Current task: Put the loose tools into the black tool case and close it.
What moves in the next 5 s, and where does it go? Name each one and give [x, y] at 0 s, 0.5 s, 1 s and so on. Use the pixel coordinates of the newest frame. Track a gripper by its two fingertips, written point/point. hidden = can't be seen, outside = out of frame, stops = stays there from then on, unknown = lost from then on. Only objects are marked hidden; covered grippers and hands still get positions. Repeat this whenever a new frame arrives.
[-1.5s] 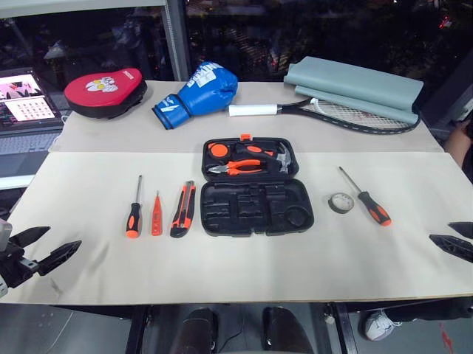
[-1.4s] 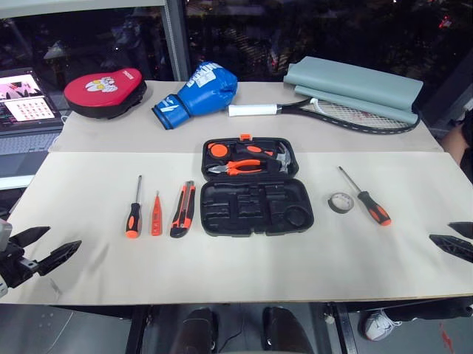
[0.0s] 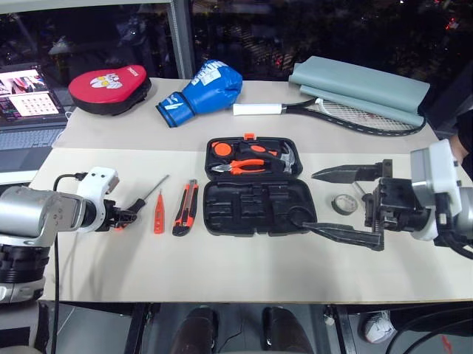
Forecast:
small black and orange screwdriver: [138, 205] [193, 198] [248, 190] [252, 187] [253, 185] [251, 184] [250, 184] stops
left gripper: [134, 214]/[137, 218] [181, 200]/[182, 207] [228, 187]/[228, 195] [235, 185]/[234, 193] [236, 183]/[236, 194] [257, 167]/[256, 177] [253, 179]/[251, 183] [254, 183]/[253, 187] [272, 154]/[271, 167] [262, 156]/[248, 188] [265, 156]/[251, 189]
right gripper: [311, 176]/[302, 224] [325, 180]/[312, 223] [339, 184]/[321, 223] [347, 183]/[325, 219] [349, 184]/[325, 219] [349, 189]/[326, 223] [352, 191]/[329, 225] [353, 192]/[330, 225] [387, 199]/[354, 223] [436, 214]/[404, 226] [401, 214]/[372, 225]

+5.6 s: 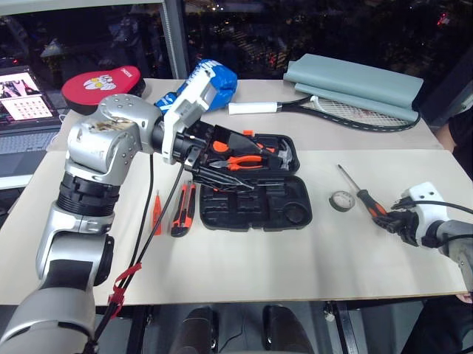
large black and orange screwdriver: [367, 199] [315, 185] [271, 183] [267, 189] [267, 188] [264, 190] [260, 192] [258, 192] [259, 192] [258, 192] [256, 193]
left gripper: [268, 153]/[254, 188] [235, 164]/[224, 199] [206, 174]/[199, 209] [204, 171]/[199, 207] [201, 169]/[198, 204] [200, 168]/[197, 202] [204, 172]/[202, 205] [207, 178]/[205, 211] [205, 180]/[203, 213] [205, 179]/[204, 212] [206, 177]/[204, 209]
right gripper: [386, 213]/[372, 219] [342, 191]/[335, 202] [302, 179]/[300, 193] [295, 181]/[295, 194] [295, 180]/[295, 193] [289, 176]/[290, 196] [283, 175]/[284, 193] [276, 181]/[277, 186] [259, 187]/[260, 191] [253, 188]/[254, 192] [251, 188]/[251, 192]

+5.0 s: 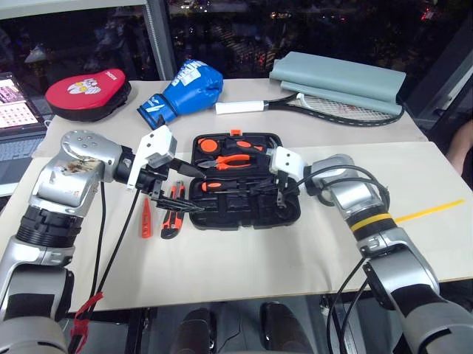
large black and orange screwdriver: [256, 193] [261, 193] [265, 192] stops
orange voltage tester pen: [157, 215] [157, 215] [157, 215] [156, 215] [152, 214] [153, 193] [207, 181] [239, 189] [235, 195] stops
left gripper: [206, 177]/[204, 209] [150, 194]/[160, 219] [105, 209]/[124, 225] [153, 205]/[156, 212] [154, 208]/[157, 214] [155, 190]/[155, 196] [204, 178]/[203, 185] [235, 185]/[234, 193] [232, 191]/[231, 199] [229, 191]/[227, 201] [236, 185]/[234, 194]
right gripper: [251, 188]/[251, 192] [267, 175]/[262, 196] [281, 163]/[270, 201] [269, 167]/[255, 206] [271, 170]/[254, 207] [278, 179]/[262, 218] [288, 189]/[271, 228] [294, 193]/[275, 231] [297, 192]/[276, 228] [297, 188]/[276, 223] [298, 189]/[276, 223]

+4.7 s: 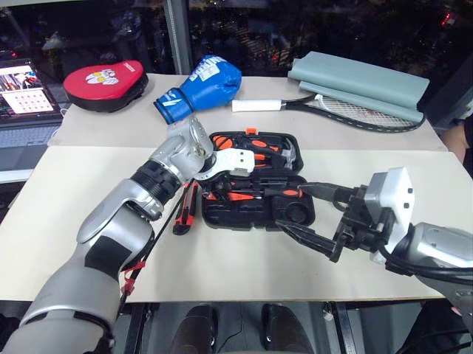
left gripper: [228, 190]/[225, 202] [241, 183]/[239, 189] [238, 187]/[236, 191] [236, 192]/[235, 195] [238, 194]/[236, 197] [238, 193]/[236, 196] [238, 191]/[236, 195] [239, 192]/[237, 195] [243, 188]/[242, 191] [243, 190]/[242, 194] [242, 194]/[240, 198]
right gripper: [297, 187]/[275, 221] [298, 191]/[277, 224] [304, 196]/[283, 227] [306, 195]/[285, 226] [306, 194]/[285, 225] [306, 195]/[285, 226] [306, 194]/[285, 225] [306, 192]/[284, 222] stops

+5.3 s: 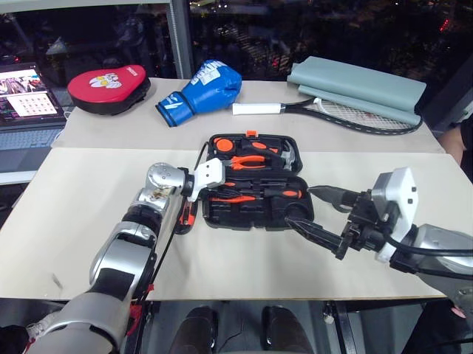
orange and black utility knife: [184, 209] [184, 209] [184, 209] [184, 209] [184, 209] [192, 191] [203, 163] [243, 209] [244, 214] stops
left gripper: [242, 194]/[240, 198] [241, 194]/[239, 198] [193, 193]/[197, 204] [140, 195]/[154, 218] [182, 200]/[193, 216] [193, 185]/[200, 198] [200, 162]/[201, 173] [239, 200]/[237, 217] [240, 201]/[238, 219] [235, 189]/[233, 205] [226, 202]/[224, 205]
right gripper: [307, 190]/[285, 218] [303, 188]/[282, 217] [297, 179]/[280, 212] [286, 178]/[277, 214] [284, 187]/[269, 222] [292, 189]/[274, 223] [299, 191]/[282, 225] [307, 196]/[286, 228] stops

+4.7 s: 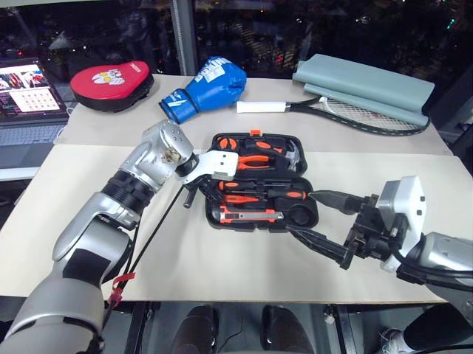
roll of black tape: [341, 203] [341, 203] [341, 203] [341, 203] [341, 203] [341, 203] [343, 202] [336, 195] [314, 201] [300, 209] [297, 211]
left gripper: [222, 199]/[220, 203] [229, 204]/[227, 207] [229, 206]/[227, 209] [235, 207]/[233, 210] [246, 145]/[236, 161] [238, 159]/[235, 195] [241, 158]/[239, 195] [241, 164]/[239, 202] [241, 172]/[238, 210] [233, 177]/[229, 208] [219, 181]/[216, 199]
right gripper: [308, 193]/[286, 226] [308, 194]/[286, 227] [307, 195]/[285, 228] [307, 194]/[285, 226] [418, 229]/[387, 246] [392, 190]/[372, 218] [358, 197]/[348, 215] [336, 196]/[330, 206] [312, 204]/[307, 212] [304, 206]/[301, 213] [313, 199]/[311, 204]

